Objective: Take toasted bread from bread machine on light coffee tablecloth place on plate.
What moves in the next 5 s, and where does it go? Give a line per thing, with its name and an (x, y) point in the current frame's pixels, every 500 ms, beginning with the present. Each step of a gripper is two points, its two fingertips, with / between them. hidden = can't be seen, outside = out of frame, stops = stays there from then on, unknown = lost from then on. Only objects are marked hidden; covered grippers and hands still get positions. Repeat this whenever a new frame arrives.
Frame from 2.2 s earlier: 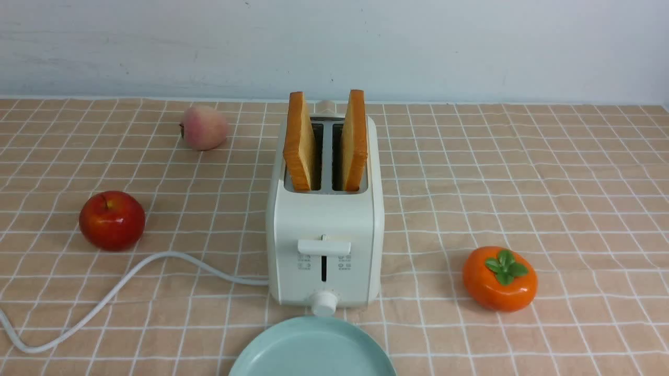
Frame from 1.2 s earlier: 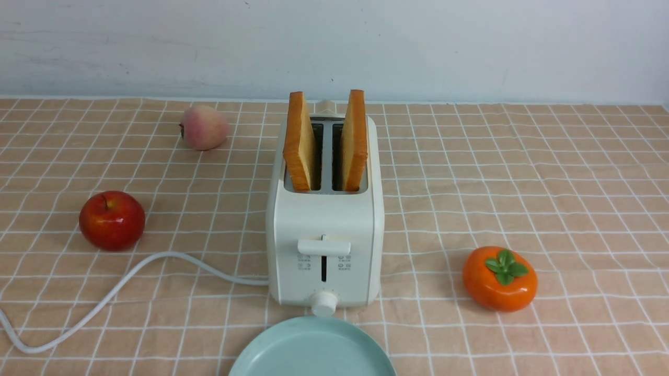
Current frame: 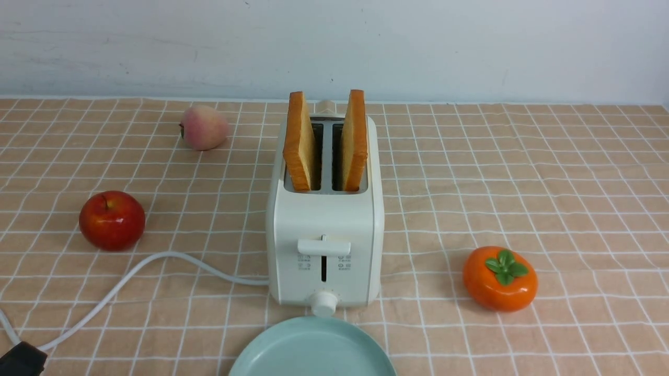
toasted bread slice: (300, 144) (300, 144) (300, 144) (300, 144) (300, 144) (307, 148) (305, 148) (295, 141) (283, 128) (285, 177) (296, 268)
toasted bread slice: (354, 143) (354, 143) (354, 143) (354, 143) (354, 143) (354, 145) (354, 145) (337, 142) (335, 141) (342, 142) (343, 142)
robot's left gripper: (20, 370)/(30, 358) outside (74, 273)/(74, 273) (168, 161)/(168, 161) (280, 94)/(307, 92) (303, 139)/(325, 139) (297, 107)/(307, 108) (280, 161)/(314, 167) (253, 47)/(264, 46) (287, 322)/(297, 321) outside
robot's right gripper: outside outside (657, 336)/(657, 336) (600, 344)/(601, 344) (577, 358)/(578, 358) (558, 340)/(560, 340) stops

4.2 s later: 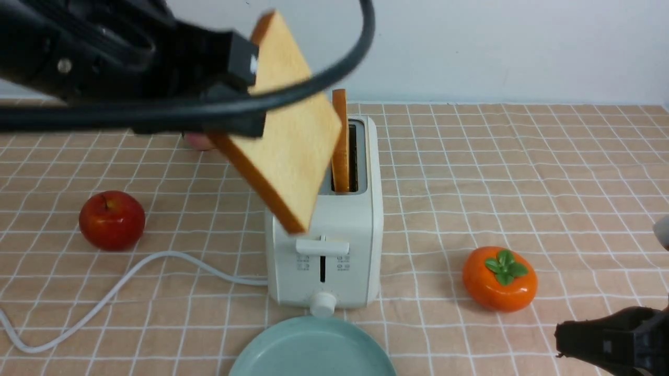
toasted bread slice: (278, 122) (289, 213) (301, 305) (282, 370) (297, 365) (308, 358) (307, 373) (307, 373) (307, 373) (307, 373) hidden
toasted bread slice: (341, 142) (342, 142) (343, 142) (344, 142) (344, 142) (344, 142) (344, 142) (344, 142) (346, 143) (383, 85) (385, 113)
robot's left gripper: (243, 119)/(255, 118) (302, 373)/(311, 372) outside outside outside outside (153, 375)/outside (128, 347)/(128, 347) outside outside outside
robot's right gripper: (557, 339)/(561, 339) (555, 345)/(560, 345) (555, 325)/(560, 325) (536, 219)/(543, 221) (493, 216)/(504, 215) (490, 202)/(502, 202) (481, 204)/(495, 204) (366, 176)/(393, 176) (326, 143)/(371, 148) (357, 81)/(367, 81) (485, 34)/(496, 34)

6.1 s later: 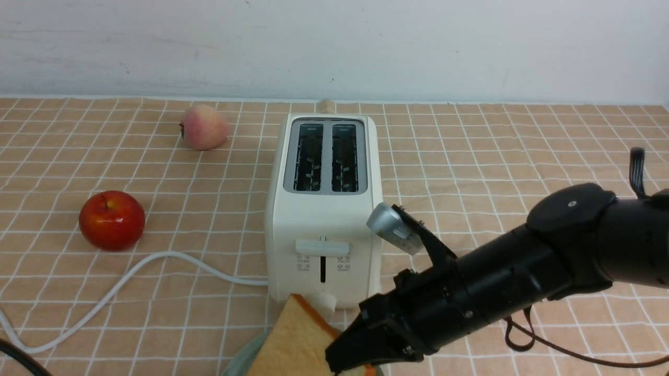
toasted bread slice: (307, 354) (313, 362) (317, 367) stops
robot's left gripper: outside outside outside (100, 289)/(101, 289) (103, 288)/(104, 288) (105, 295)/(107, 294) (97, 308)/(101, 308) outside outside stops
robot's right gripper: (329, 362)/(338, 362) outside (496, 263)/(519, 251) outside outside outside outside outside outside outside outside

